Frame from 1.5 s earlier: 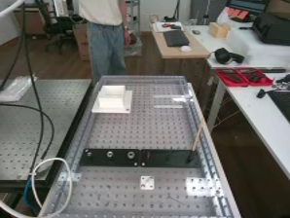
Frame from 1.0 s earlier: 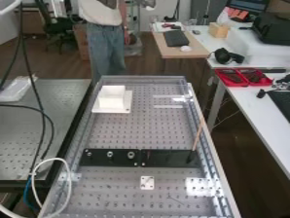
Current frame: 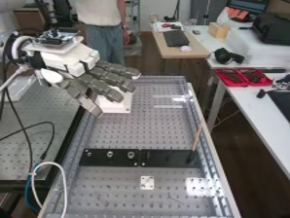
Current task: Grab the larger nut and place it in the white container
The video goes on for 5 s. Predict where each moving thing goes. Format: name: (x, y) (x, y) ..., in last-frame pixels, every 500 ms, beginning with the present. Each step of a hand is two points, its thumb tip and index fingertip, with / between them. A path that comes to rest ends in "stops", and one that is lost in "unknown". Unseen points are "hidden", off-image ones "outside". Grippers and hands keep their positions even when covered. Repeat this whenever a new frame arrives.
five-fingered robot hand: (109, 78)/(139, 73) (106, 99)/(131, 98) (103, 121)/(123, 123) (100, 140)/(114, 144) (97, 148)/(111, 154) (101, 152)/(112, 154) (104, 150)/(116, 148) (106, 151)/(117, 148) (106, 154)/(116, 152) stops
human hand in black glove on the left: outside outside outside (94, 21)/(101, 22) (95, 24)/(102, 25) (96, 25)/(103, 26) (98, 24)/(105, 25) (98, 25)/(105, 26) stops

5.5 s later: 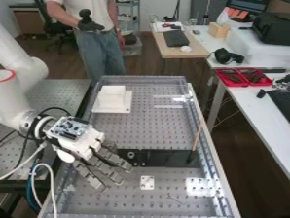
five-fingered robot hand: (106, 155)/(115, 153) (106, 155)/(115, 153) (107, 155)/(115, 153) (107, 155)/(115, 153) (107, 155)/(115, 154) (107, 155)/(115, 153) (107, 155)/(115, 152) (110, 141)/(119, 138) (119, 96)/(127, 91) (116, 84)/(126, 78) (115, 85)/(131, 78)
human hand in black glove on the left: (98, 27)/(104, 28) (98, 27)/(105, 29) (99, 27)/(105, 29) (99, 28)/(105, 29) (99, 28)/(106, 29) (99, 28)/(106, 29) (99, 27)/(106, 28) (101, 18)/(108, 18) (104, 10)/(111, 9) stops

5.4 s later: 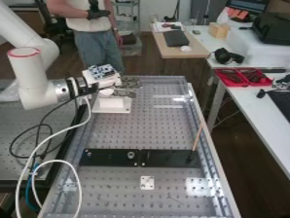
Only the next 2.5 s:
five-fingered robot hand: (114, 86)/(135, 79) (119, 80)/(143, 73) (130, 75)/(148, 66) (138, 72)/(154, 63) (142, 72)/(159, 63) (144, 72)/(160, 63)
human hand in black glove on the left: (104, 14)/(111, 12) (101, 5)/(107, 5) outside outside outside outside
bare human hand on the right: (118, 43)/(120, 46) (131, 41)/(135, 45) (154, 38)/(161, 41) (166, 39)/(175, 39) (166, 39)/(175, 37) (148, 41)/(154, 44)

